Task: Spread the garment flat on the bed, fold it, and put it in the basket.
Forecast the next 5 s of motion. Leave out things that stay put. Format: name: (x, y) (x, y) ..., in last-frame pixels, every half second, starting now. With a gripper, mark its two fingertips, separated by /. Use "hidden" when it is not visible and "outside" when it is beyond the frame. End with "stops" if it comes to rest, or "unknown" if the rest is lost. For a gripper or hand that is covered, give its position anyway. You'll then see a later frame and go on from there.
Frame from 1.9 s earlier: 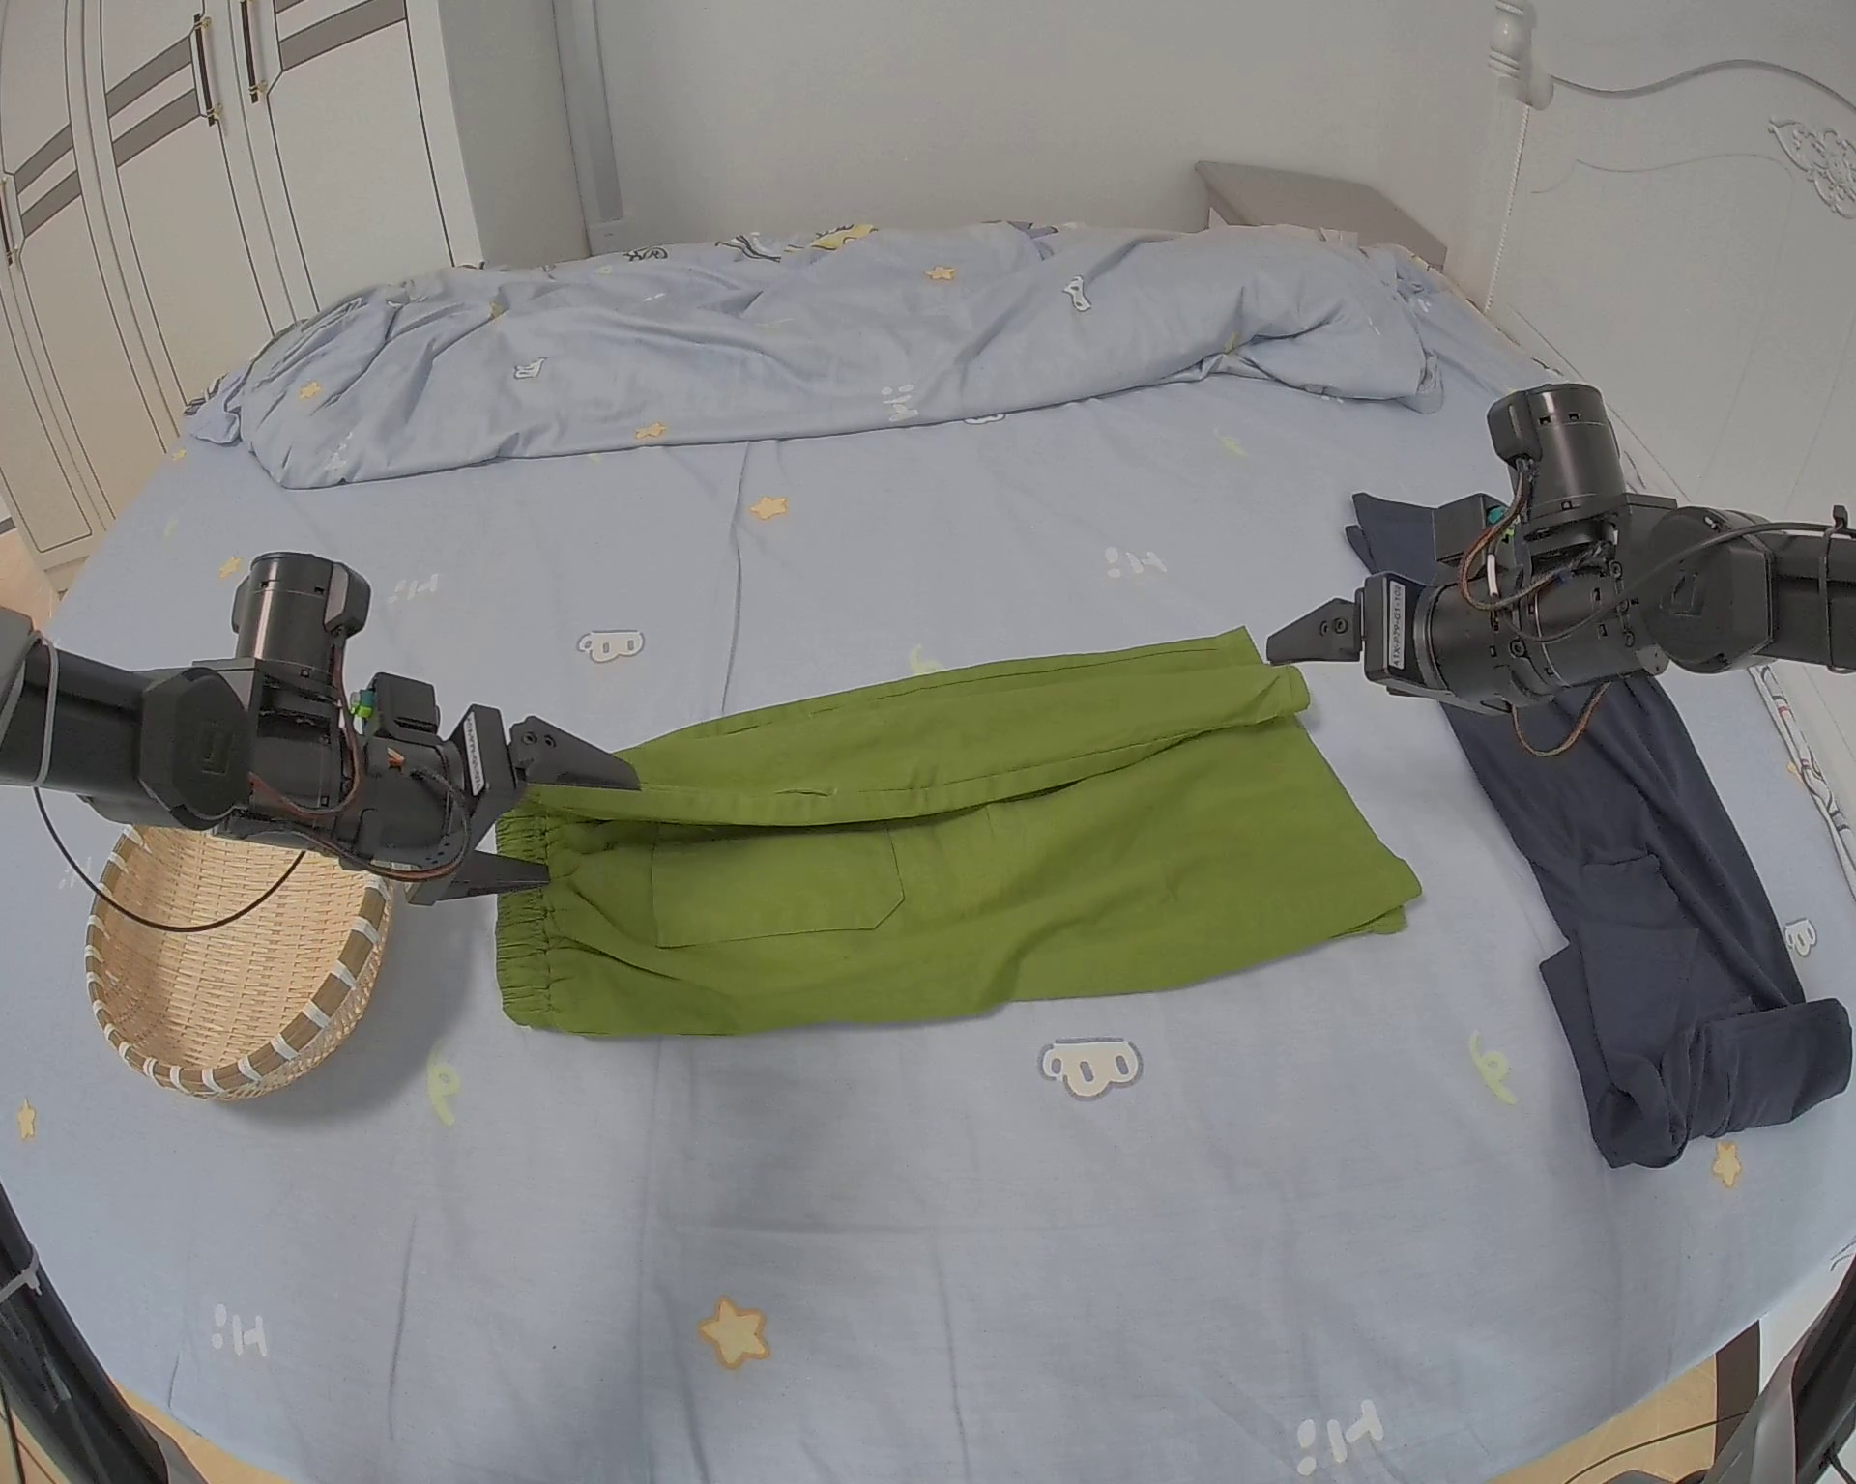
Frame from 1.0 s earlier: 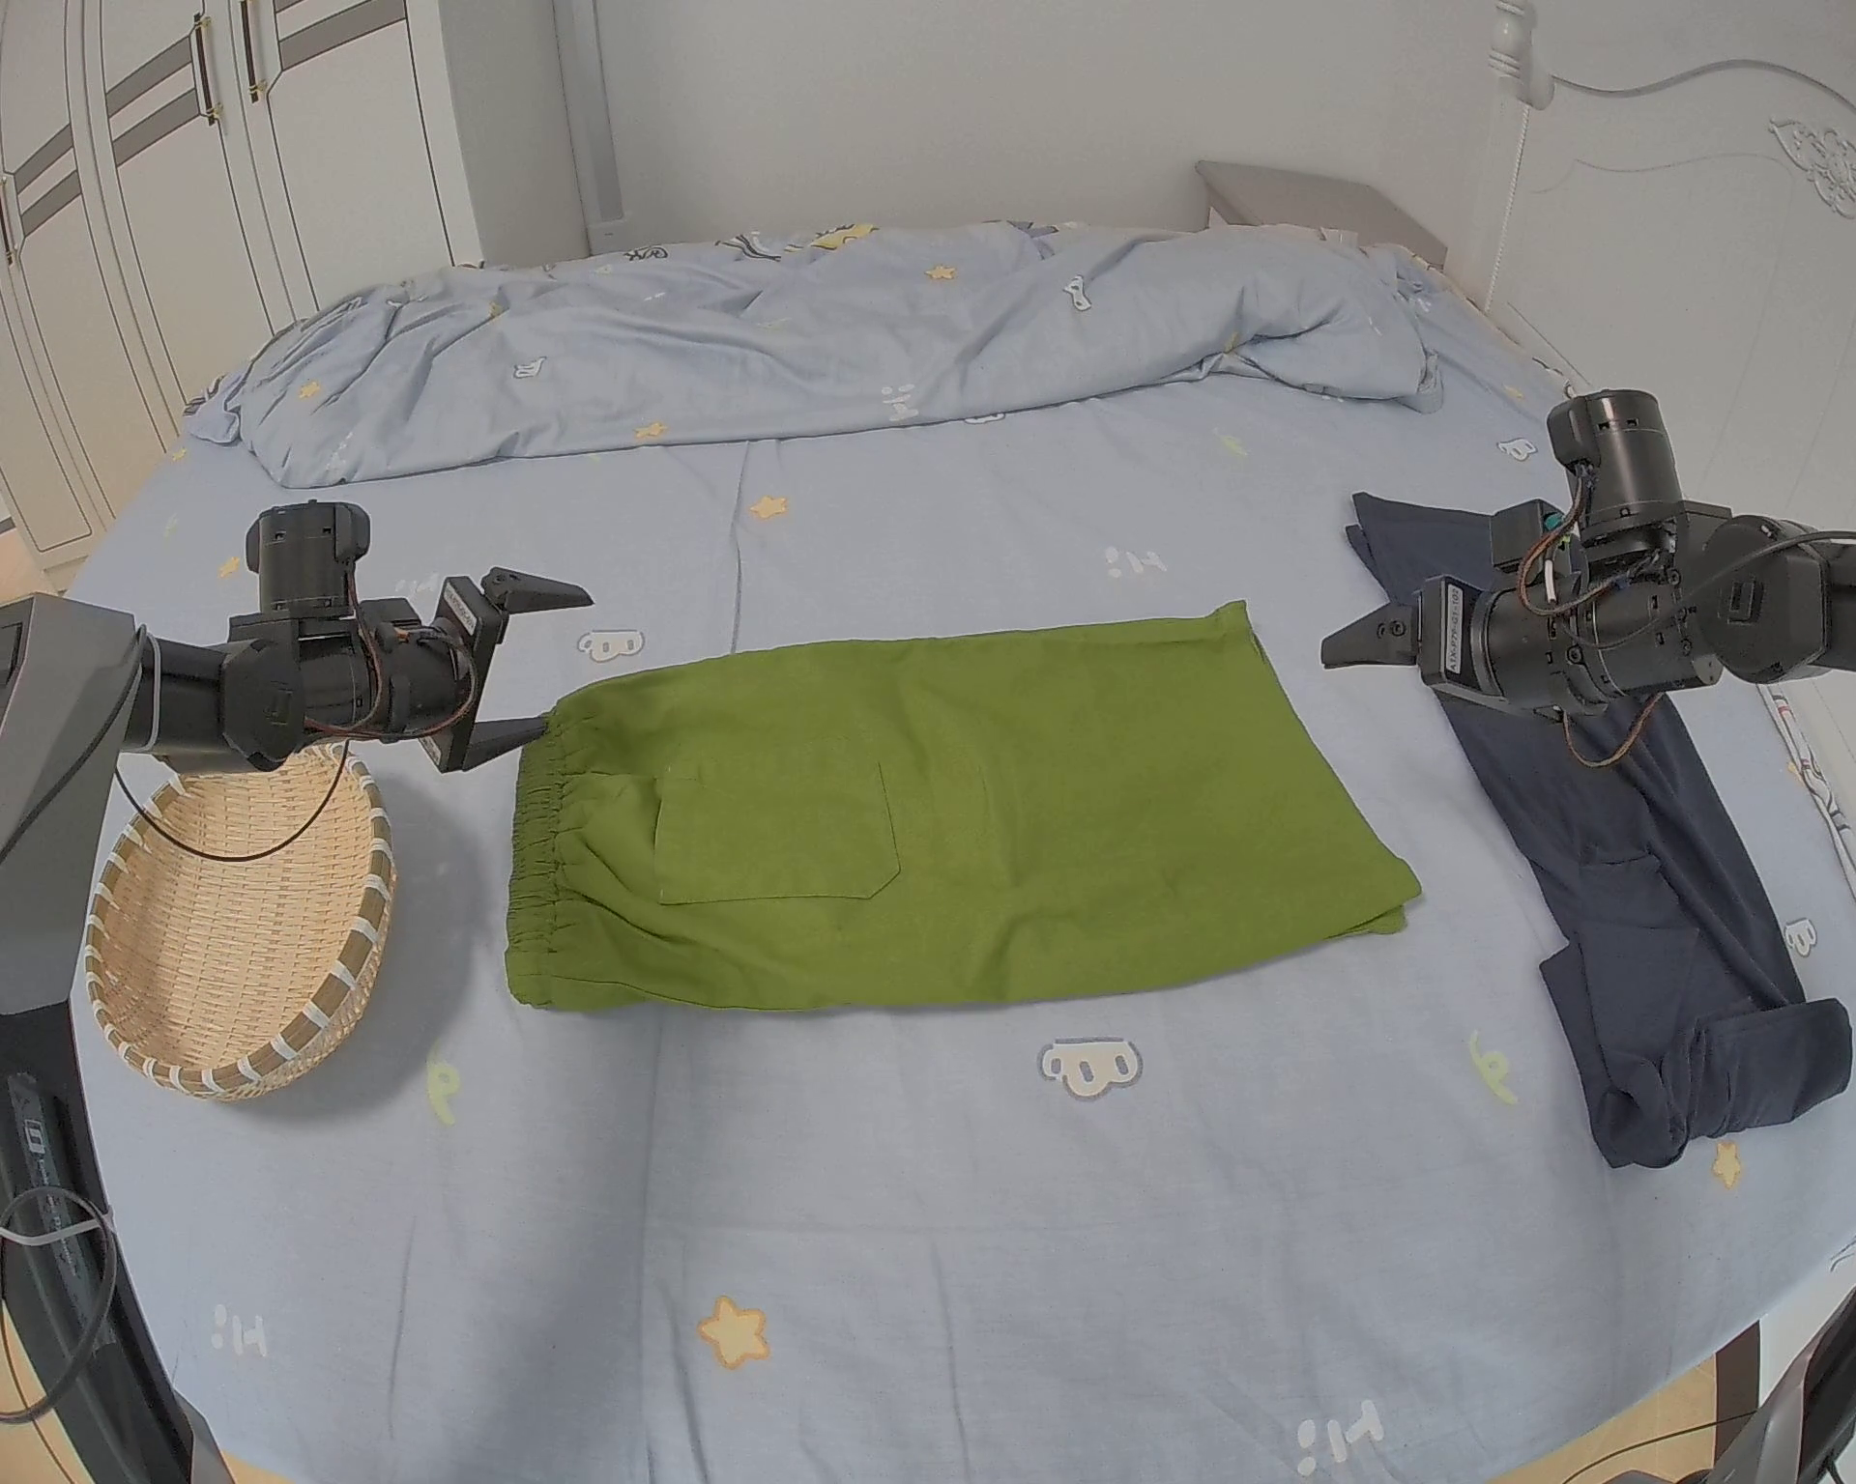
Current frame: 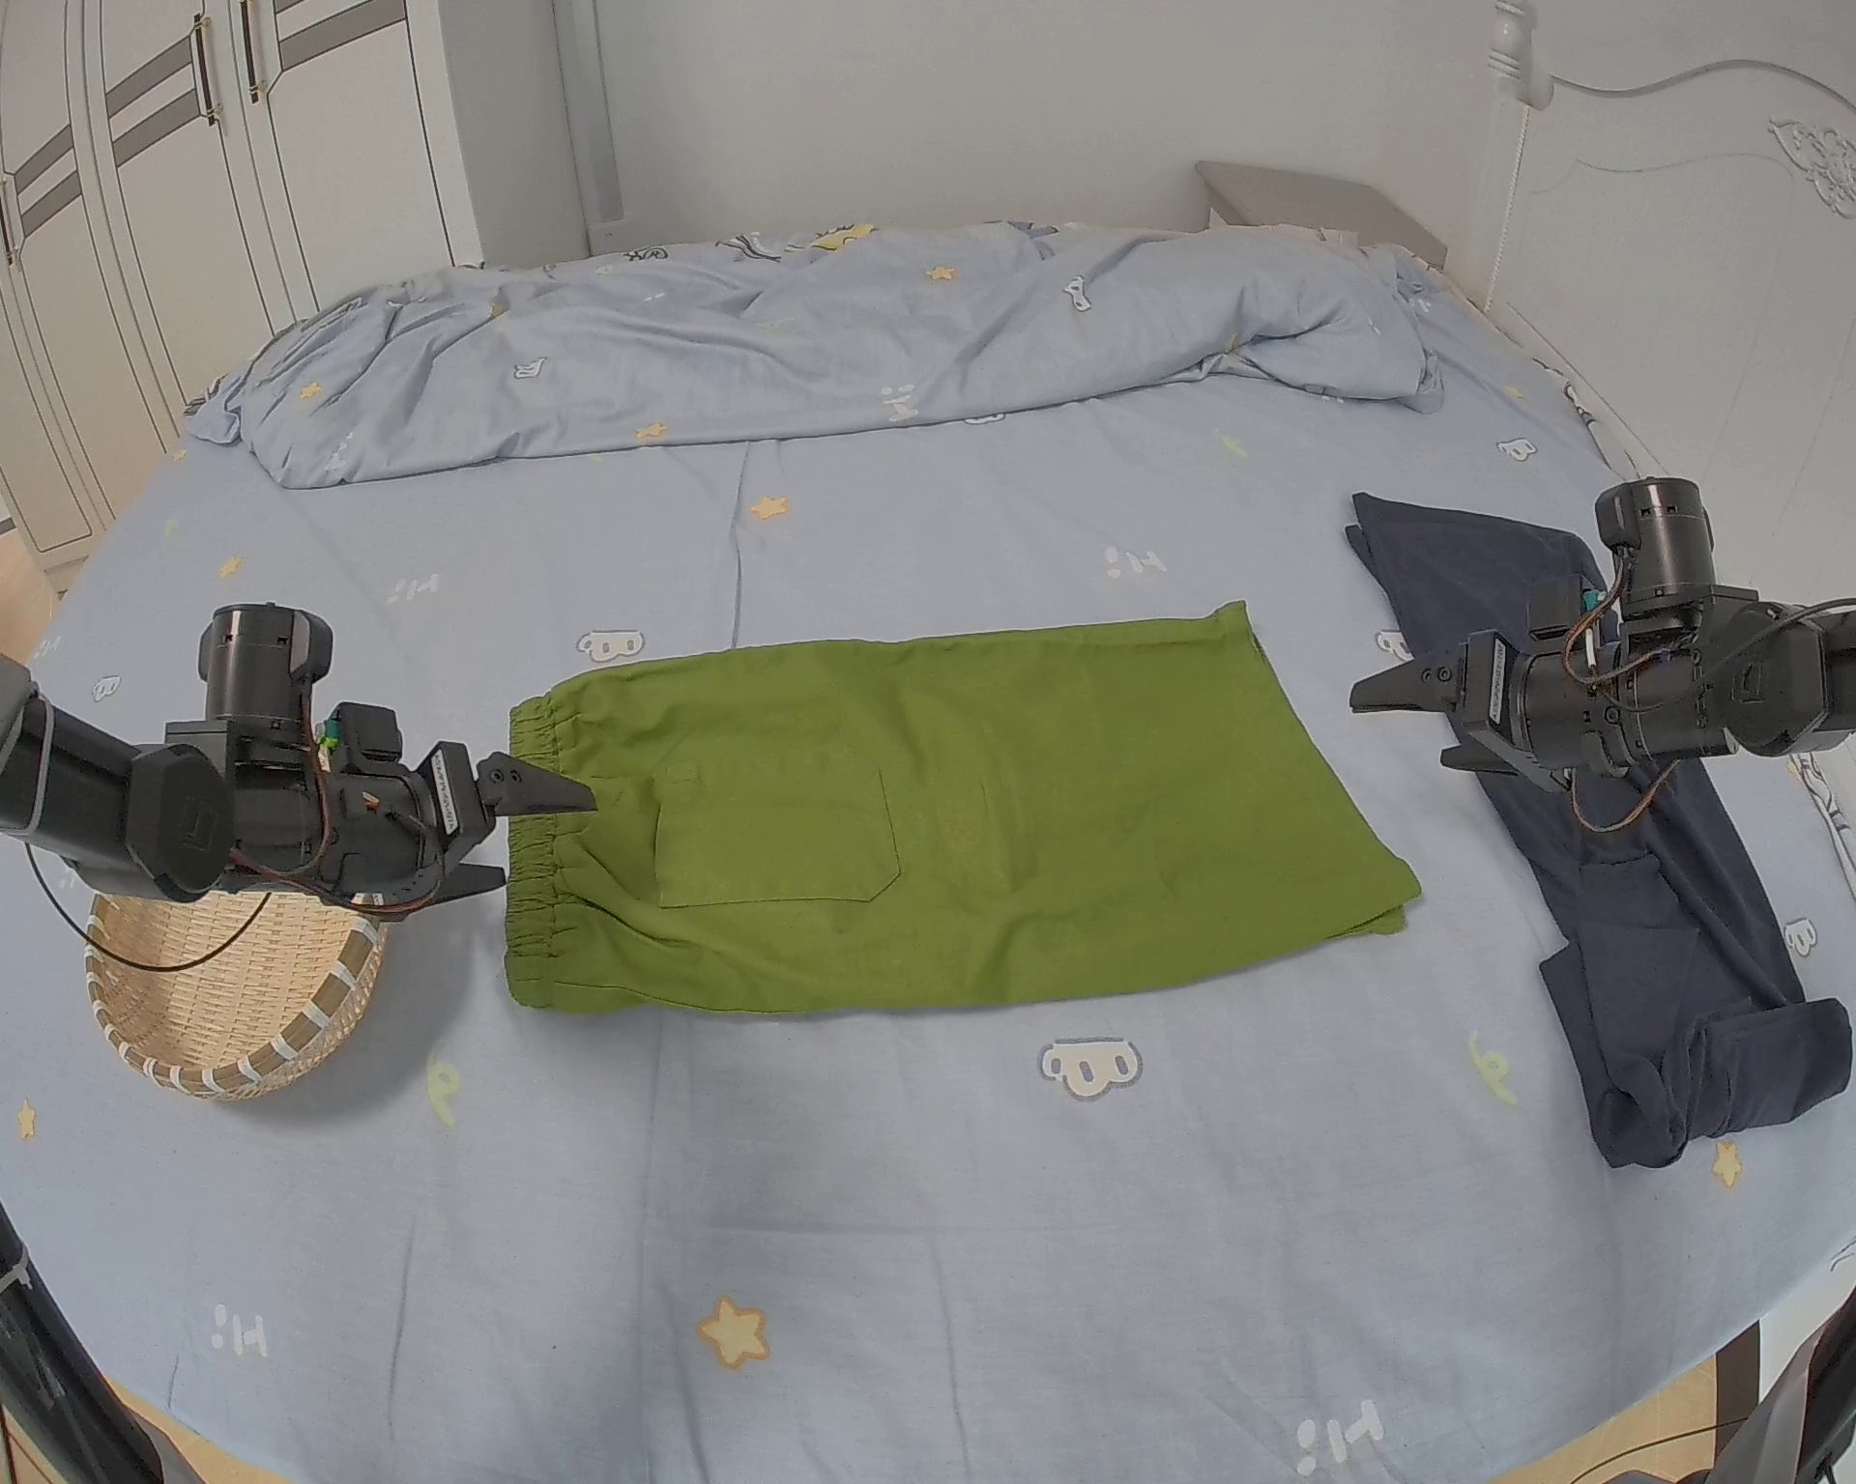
green shorts: (945, 814) (945, 814) (945, 814) (945, 814) (945, 814) (945, 814) (945, 814) (945, 821) (954, 918) (965, 1089) (953, 1172)
robot's left gripper: (505, 862)/(591, 789) (534, 856)/(619, 783) (544, 848)/(626, 774) (573, 834)/(622, 791) (596, 814)/(609, 803) (594, 809)/(607, 798) (593, 807)/(606, 796) (592, 810)/(605, 799) (571, 880)/(585, 870) (540, 1108)/(555, 1102) (518, 1157)/(534, 1153)
robot's right gripper: (1357, 700)/(1446, 755) (1349, 706)/(1439, 759) (1339, 714)/(1430, 766) (1338, 721)/(1429, 772) (1346, 786)/(1436, 830) (1305, 853)/(1398, 890) (1318, 873)/(1376, 896) (1361, 877)/(1369, 880) (1418, 963)/(1427, 967) (1465, 1204)/(1474, 1205) (1445, 1267)/(1520, 1264)

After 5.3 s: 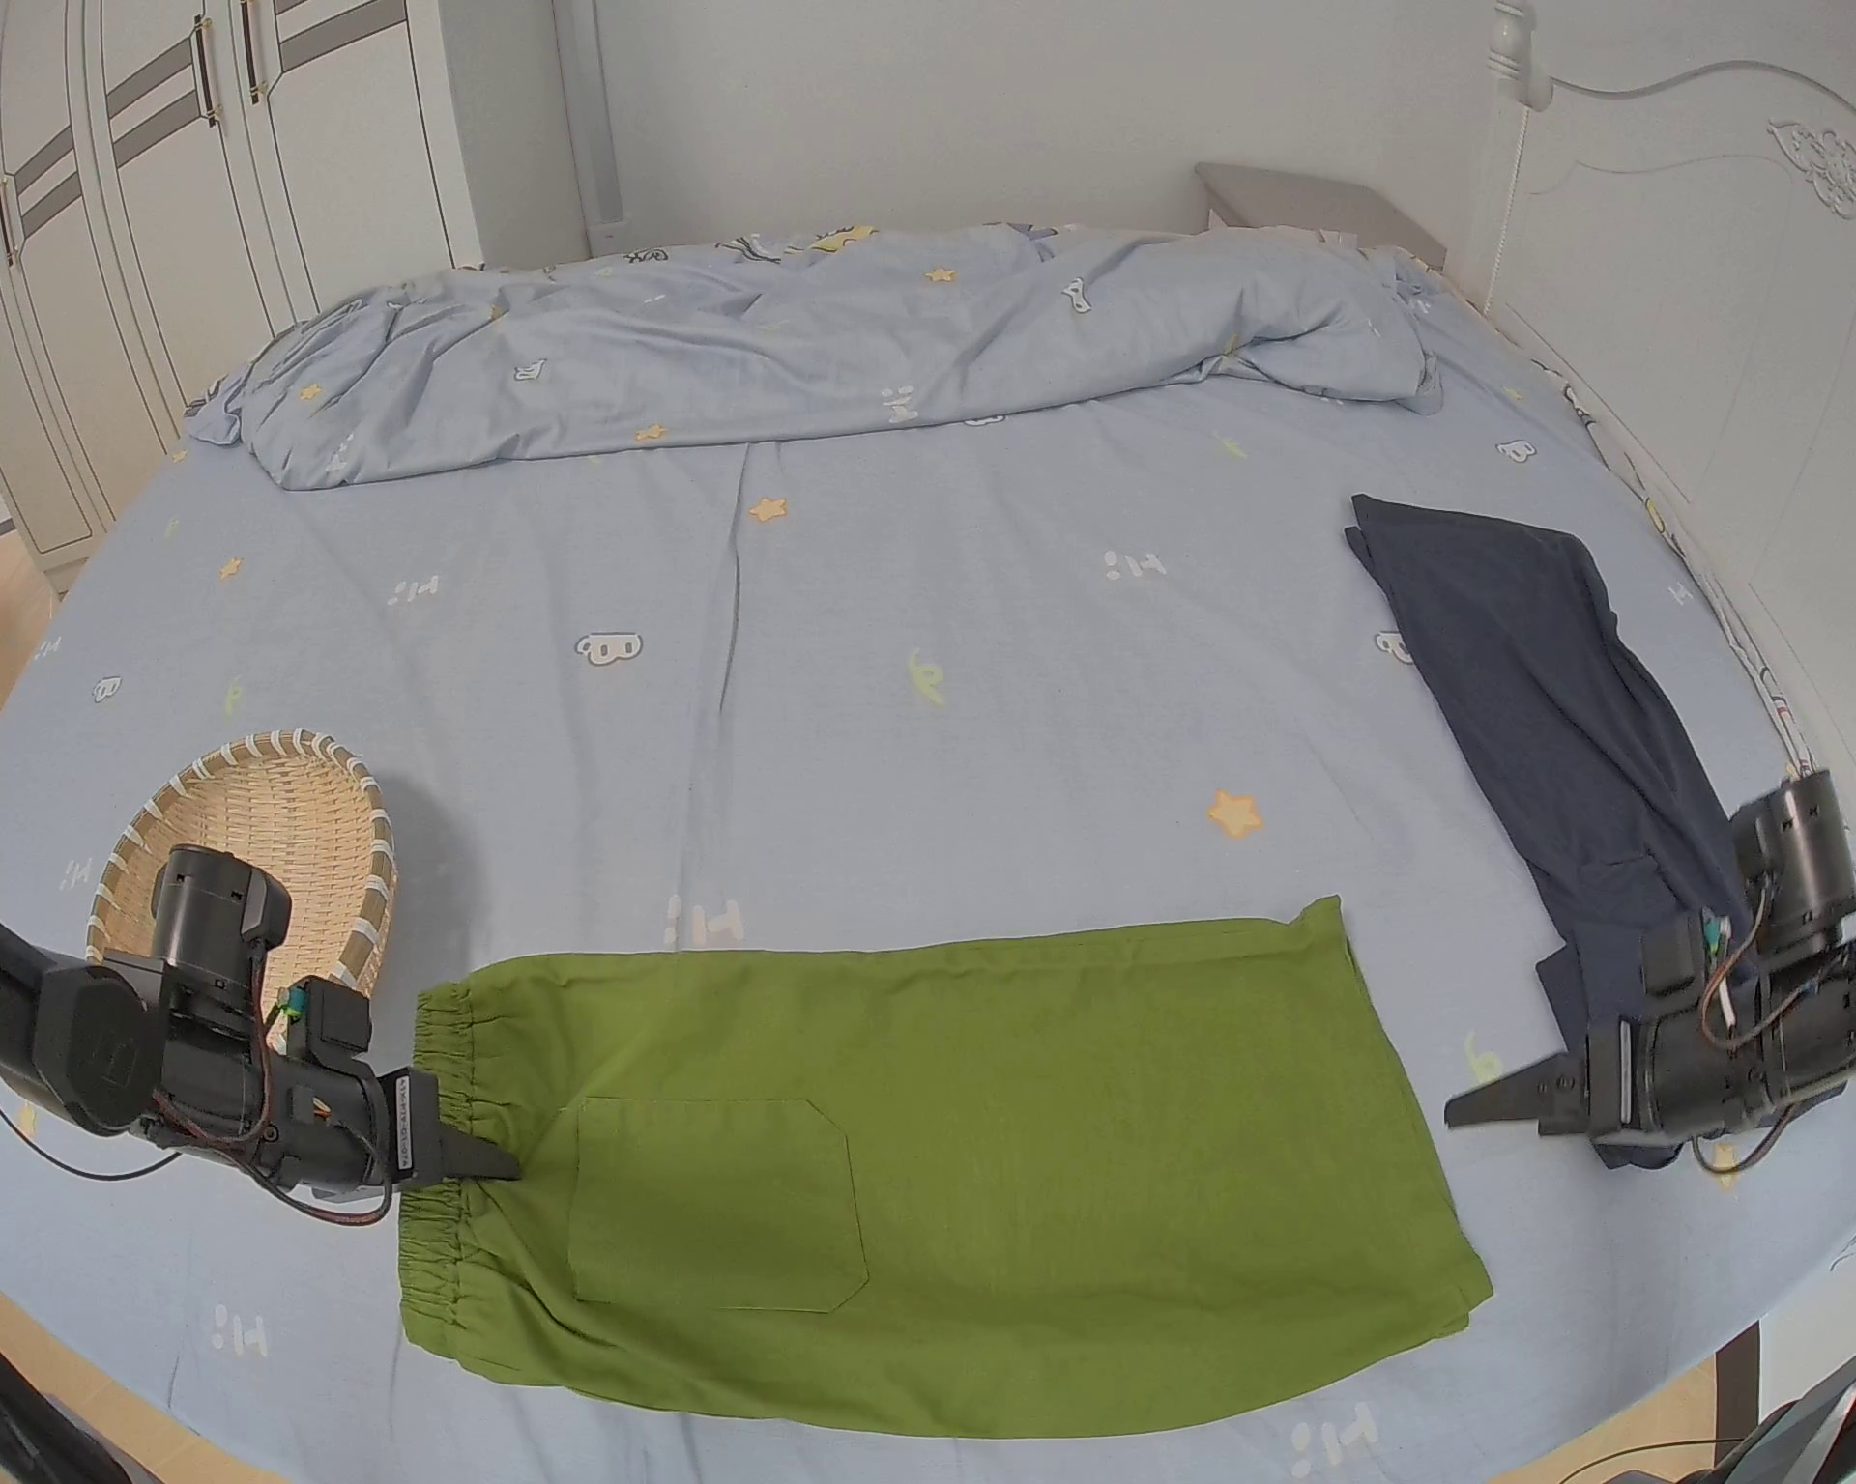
green shorts: (934, 1177) (829, 1183) (877, 1169) (924, 1156) (1028, 1164) (1063, 1174) (1075, 1194) (1079, 1203) (1079, 1203) (1079, 1203) (1105, 1199)
robot's left gripper: (496, 1155)/(512, 1152) (373, 1091)/(389, 1087) (440, 1047)/(462, 1042) (716, 968)/(754, 957) (1005, 1023)/(1046, 1012) (1119, 1044)/(1170, 1029) (1166, 1094)/(1441, 996) (864, 1033)/(1086, 932) (701, 1048)/(861, 998) (765, 1133)/(881, 1122) (772, 1176)/(883, 1182)
robot's right gripper: (1452, 1117)/(1544, 1127) (1468, 939)/(1557, 974) (1466, 933)/(1555, 968) (1467, 932)/(1556, 967) (1470, 927)/(1560, 963) (1469, 929)/(1558, 965) (1476, 925)/(1569, 960) (1422, 956)/(1518, 988) (1327, 1027)/(1421, 1043) (1115, 1203)/(1228, 1180) (1131, 1300)/(1238, 1277)

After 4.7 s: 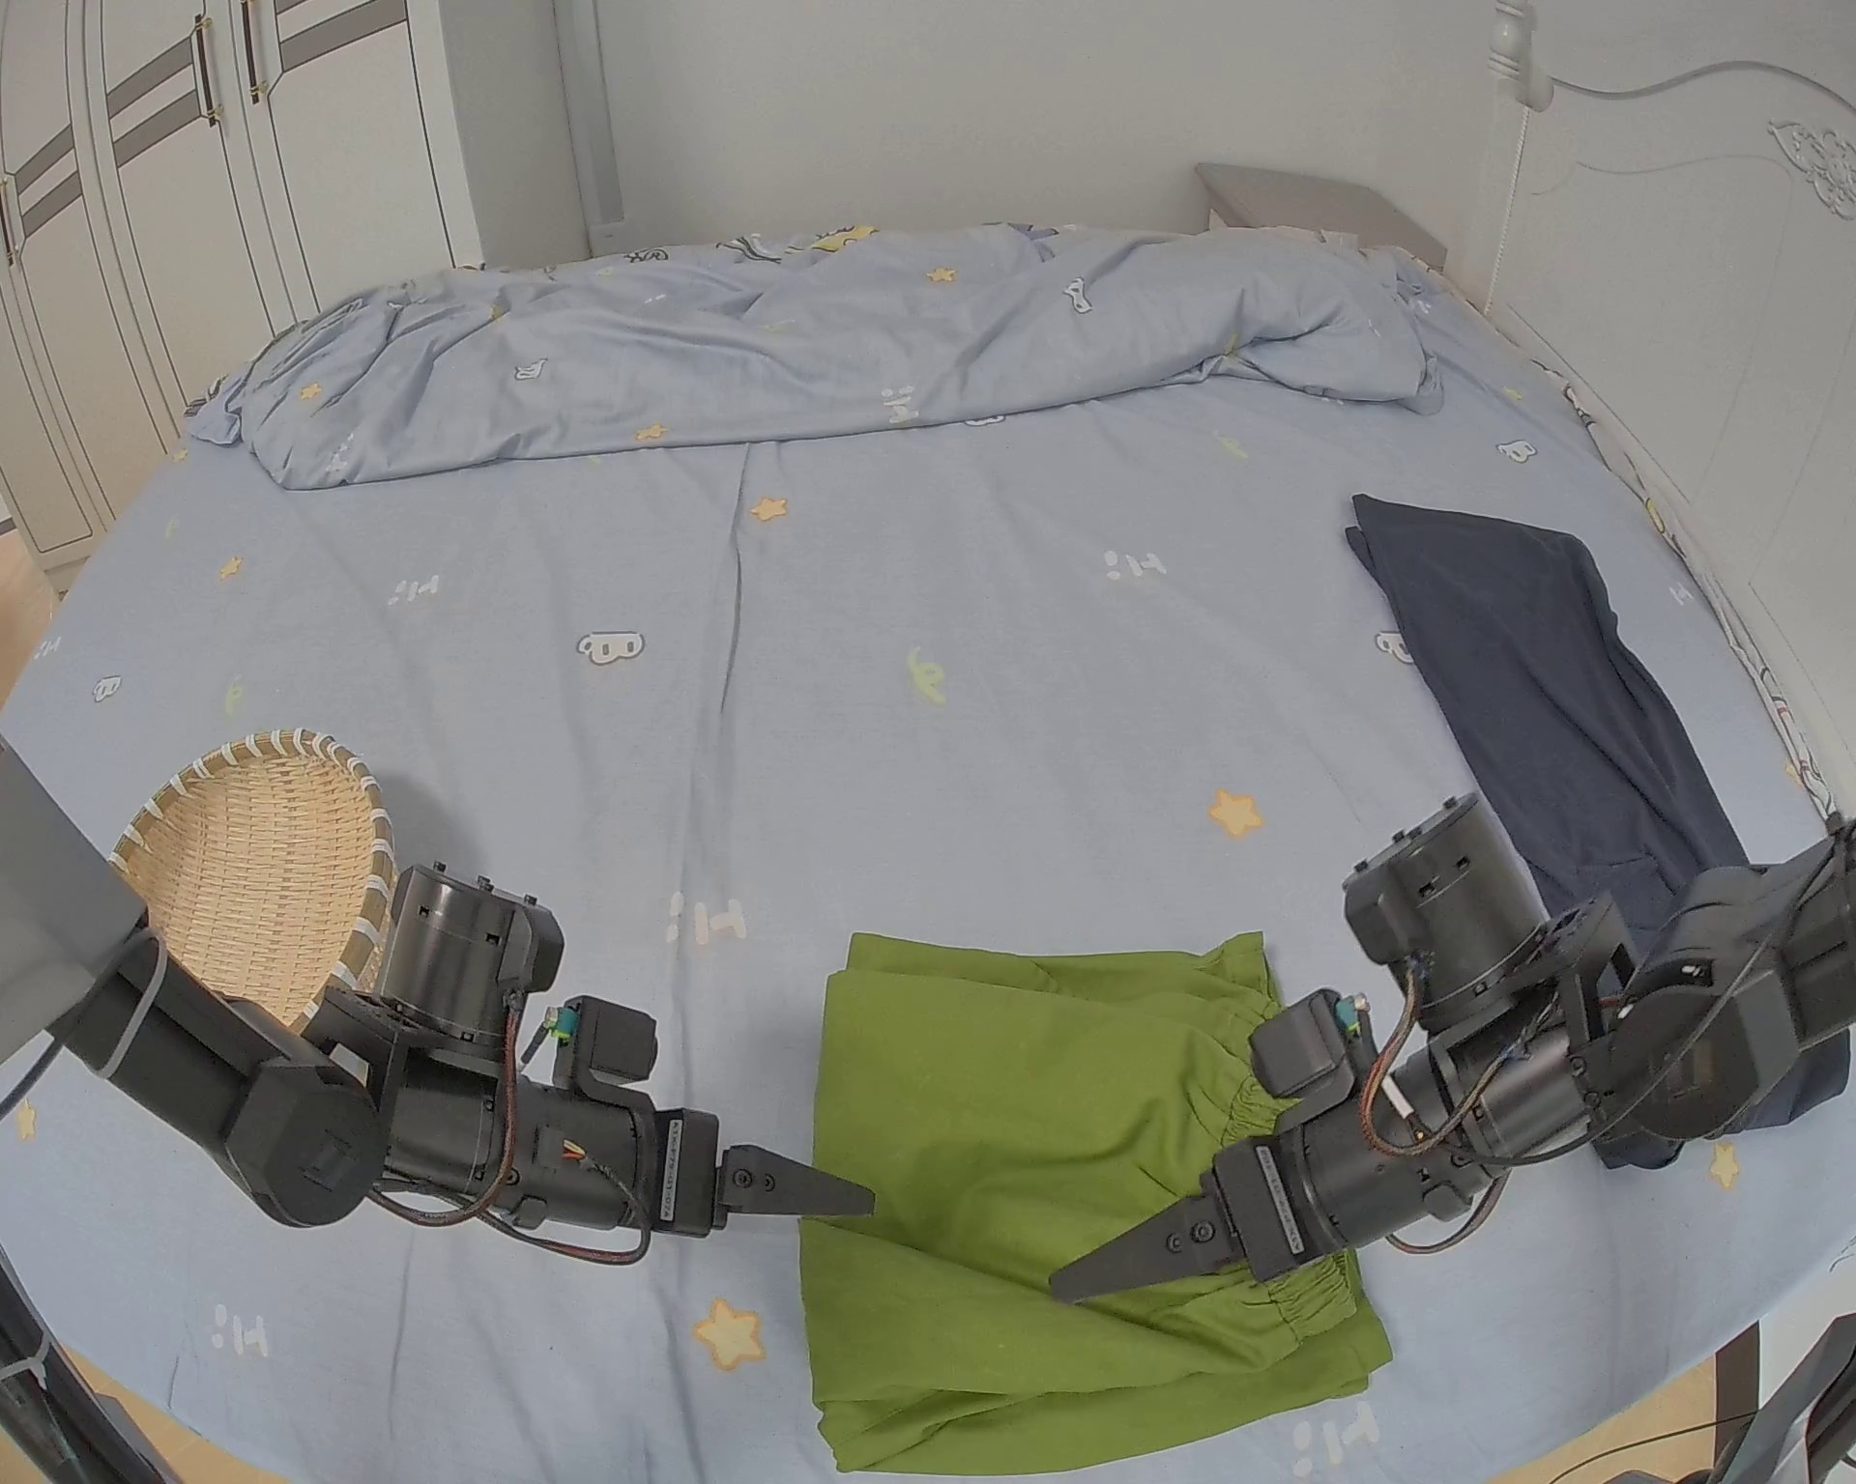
green shorts: (1079, 1203) (1122, 1197) (1125, 1197) (1125, 1197) (1119, 1194) (995, 1130) (855, 1096) (788, 1065) (710, 1000) (616, 886) (522, 771)
robot's left gripper: (758, 1180)/(870, 1185) (804, 1171)/(915, 1183) (891, 1214)/(1009, 1235) (970, 1197)/(1091, 1207) (998, 1189)/(1012, 1189) (899, 1081)/(914, 1077) (764, 1042)/(778, 1040) (693, 972)/(707, 969) (698, 910)/(712, 908) (690, 801)/(703, 804) (434, 577)/(439, 575)
robot's right gripper: (1062, 1282)/(1179, 1253) (1174, 1292)/(1272, 1277) (1177, 1297)/(1268, 1283) (1176, 1308)/(1261, 1295) (1189, 1280)/(1270, 1268) (1282, 1028)/(1344, 1052) (1319, 994)/(1376, 1024) stops

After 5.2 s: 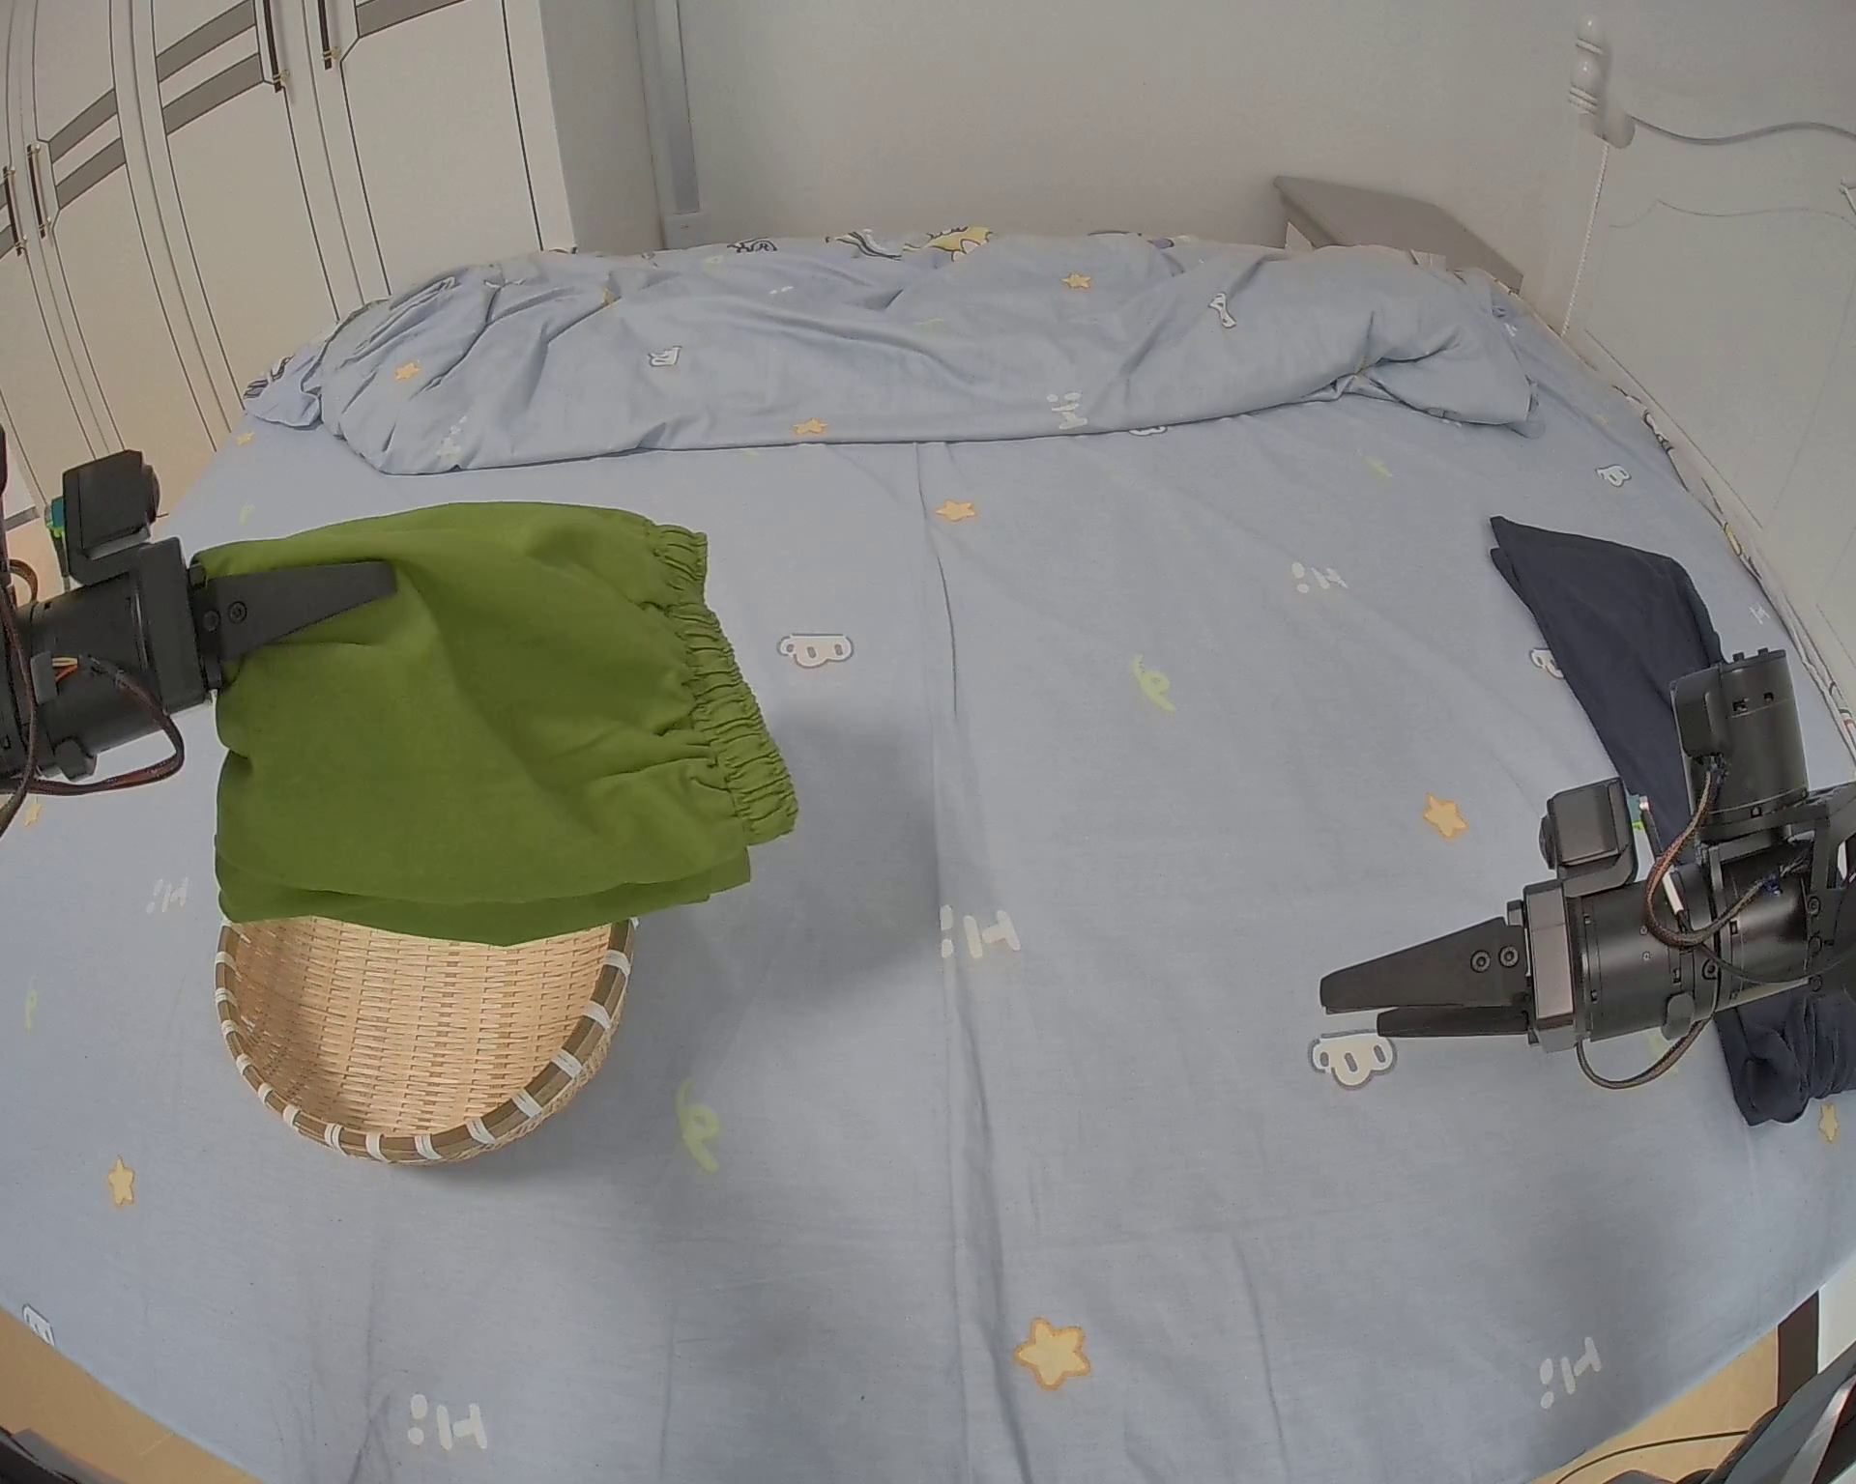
green shorts: (484, 725) (456, 833) (450, 902) (443, 918) (432, 919) stops
robot's left gripper: (377, 557)/(381, 554) (337, 698)/(341, 694) (317, 856)/(324, 852) (362, 929)/(372, 926) (322, 915)/(429, 884) (189, 852)/(301, 822) (114, 1132)/(221, 1179) (167, 1319)/(296, 1424) (60, 1254)/(192, 1323) (94, 1254)/(227, 1327) (92, 1252)/(226, 1324)
robot's right gripper: (1328, 996)/(1383, 1023) (1330, 996)/(1385, 1022) (1331, 997)/(1386, 1022) (1336, 993)/(1392, 1019) (1340, 989)/(1395, 1015) (1456, 1004)/(1497, 1000) (1605, 1296)/(1654, 1194) (1652, 1368)/(1737, 1269) (1754, 1208)/(1854, 1162) (1743, 1220)/(1851, 1162) (1709, 1254)/(1819, 1175)

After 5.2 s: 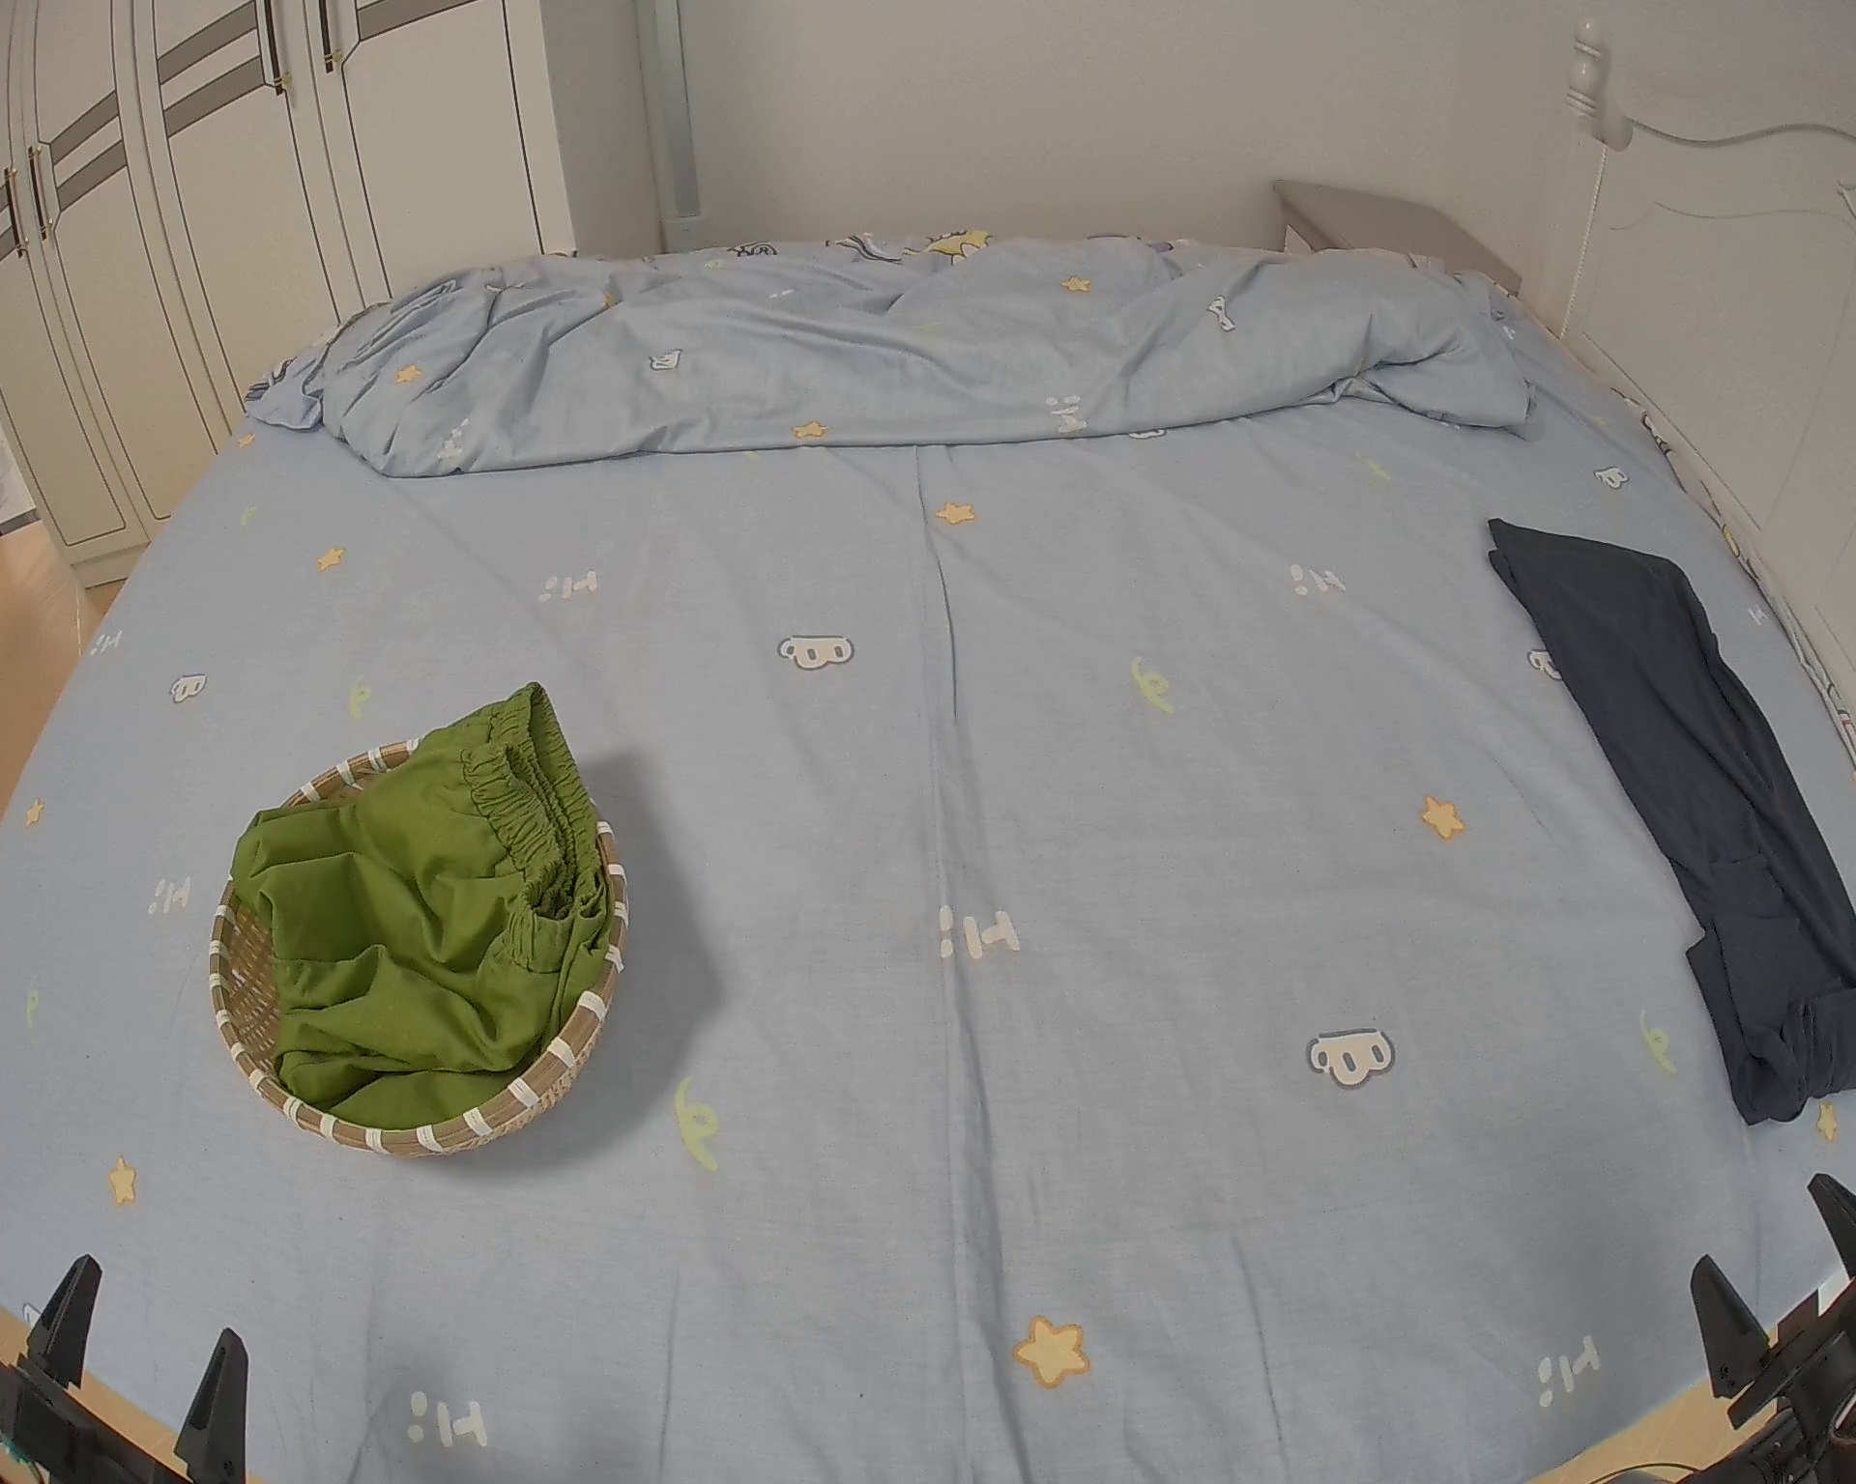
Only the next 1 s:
robot's right gripper: (1702, 1262)/(1814, 1181) (1778, 1174)/outside (1704, 1262)/(1806, 1201)

